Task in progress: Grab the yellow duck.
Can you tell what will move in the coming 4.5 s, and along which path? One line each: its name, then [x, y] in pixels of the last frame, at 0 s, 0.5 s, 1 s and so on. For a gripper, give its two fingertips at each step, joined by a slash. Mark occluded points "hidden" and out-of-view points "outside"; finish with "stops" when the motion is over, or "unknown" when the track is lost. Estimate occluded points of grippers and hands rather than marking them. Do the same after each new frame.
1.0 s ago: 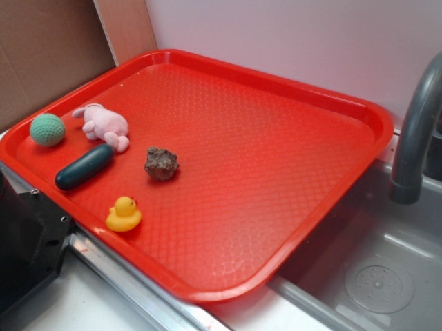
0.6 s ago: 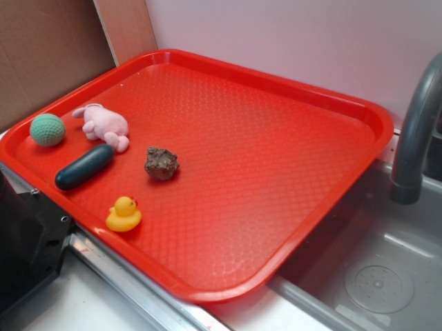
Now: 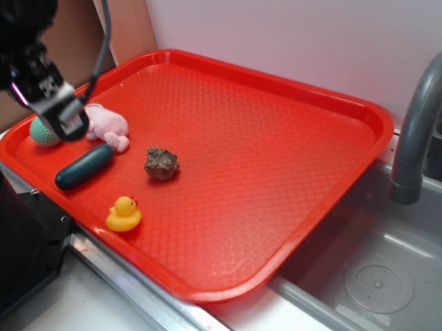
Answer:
yellow rubber duck: [124, 214] [124, 214] [124, 214] [139, 201] [124, 199] [110, 194] [108, 194] [107, 194] [94, 146] [66, 26]
brown rock: [162, 163] [162, 163] [162, 163] [171, 161] [177, 154] stops
dark green toy cucumber: [84, 167] [84, 167] [84, 167] [87, 170] [86, 170] [63, 150] [65, 153] [66, 156] stops
robot's right gripper: [47, 103]/[79, 123] [85, 174]/[115, 199] [103, 194]/[125, 221] [153, 204]/[173, 235] [131, 191]/[152, 221] [86, 131]/[112, 157] [98, 176]/[123, 206] [110, 196]/[130, 223] [92, 172]/[111, 192] [63, 42]/[92, 47]

